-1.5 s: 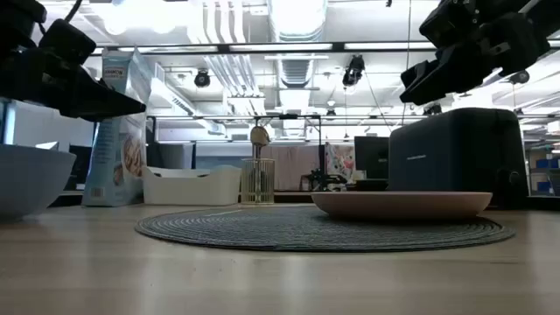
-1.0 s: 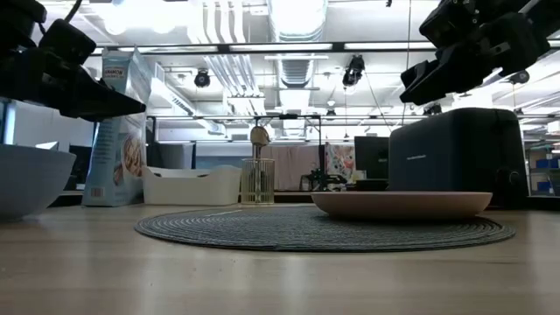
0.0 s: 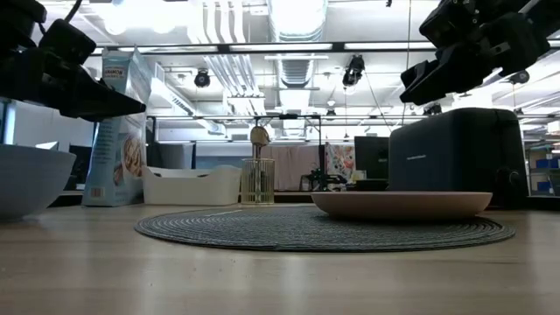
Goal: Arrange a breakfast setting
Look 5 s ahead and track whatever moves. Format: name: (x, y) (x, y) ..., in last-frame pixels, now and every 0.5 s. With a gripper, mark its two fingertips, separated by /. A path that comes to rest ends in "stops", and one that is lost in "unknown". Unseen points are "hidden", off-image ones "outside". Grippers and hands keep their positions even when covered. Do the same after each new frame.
robot's right gripper: (410, 92)/(403, 95) (410, 92)/(403, 95) (410, 92)/(403, 95) (410, 92)/(403, 95) (410, 91)/(403, 95) (410, 91)/(403, 95) (398, 98)/(401, 94) (423, 92)/(429, 87) stops

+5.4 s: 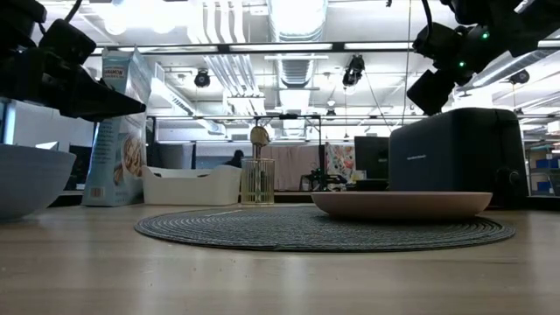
robot's left gripper: (145, 110)/(141, 108) (145, 110)/(141, 108) (145, 109)/(140, 109) (146, 105)/(142, 103) (148, 40)/(145, 33) (150, 42)/(148, 31) (149, 39)/(148, 30) (168, 14)/(168, 3) (184, 63)/(192, 55) (190, 87)/(213, 71) (173, 105)/(201, 95)

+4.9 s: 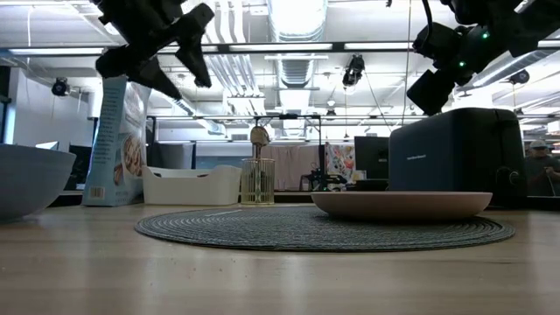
light blue bowl: (21, 181) (21, 181) (21, 181) (21, 181) (21, 181) (34, 175) (133, 155) (210, 153) (235, 169) (241, 179) (242, 181)
robot's left gripper: (182, 99)/(209, 88) (128, 115)/(159, 104) (38, 112)/(77, 95) (14, 152)/(43, 151) (10, 182)/(23, 189) (17, 176)/(18, 176) (163, 121)/(163, 121) (243, 144)/(243, 144) (240, 160)/(240, 160) (242, 160)/(243, 158) (248, 111)/(255, 111)

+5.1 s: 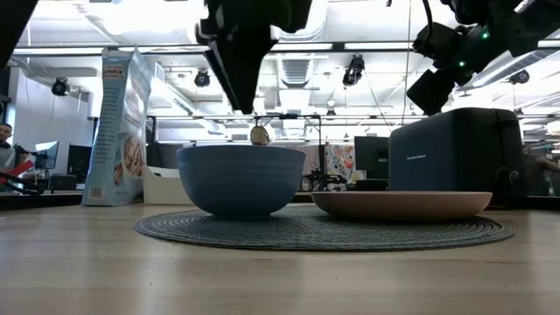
cinnamon squares cereal bag: (119, 130) (119, 130) (119, 130) (119, 130) (119, 130) (119, 130) (119, 130) (119, 130) (117, 131) (114, 125) (116, 114)
robot's left gripper: (237, 108)/(246, 111) (178, 102)/(199, 113) (138, 157)/(169, 151) (99, 150)/(133, 150) (96, 139)/(130, 139) (90, 150)/(128, 151) (93, 148)/(130, 150) (92, 157)/(129, 161) (97, 163)/(113, 165) (104, 161)/(117, 162) (80, 135)/(96, 138)

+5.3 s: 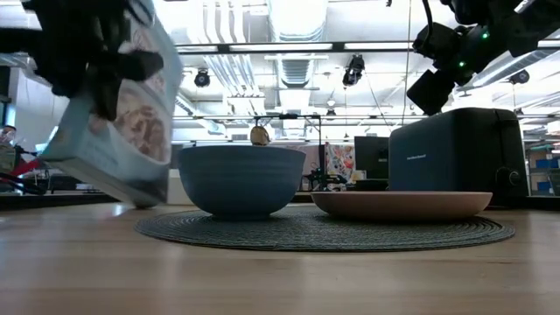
cinnamon squares cereal bag: (123, 105) (132, 92) (128, 84) (110, 76) (90, 63) (83, 39) (92, 10) (99, 12) (111, 15) (123, 16) (134, 17)
robot's left gripper: (95, 116)/(110, 118) (105, 86)/(117, 87) (94, 64)/(104, 63) (65, 63)/(74, 62) (28, 23)/(36, 18) outside outside outside outside outside outside

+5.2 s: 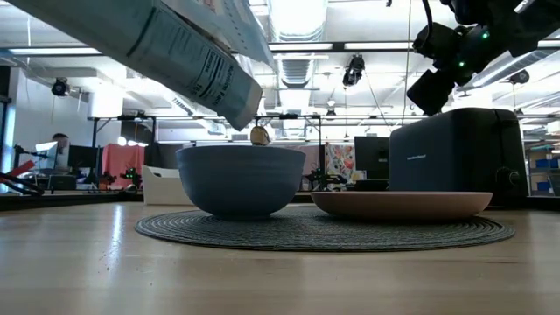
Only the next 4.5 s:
cinnamon squares cereal bag: (138, 18) (152, 19) (166, 21) (174, 23) (182, 25) (172, 26) (165, 26) (158, 29) (142, 33) (140, 33)

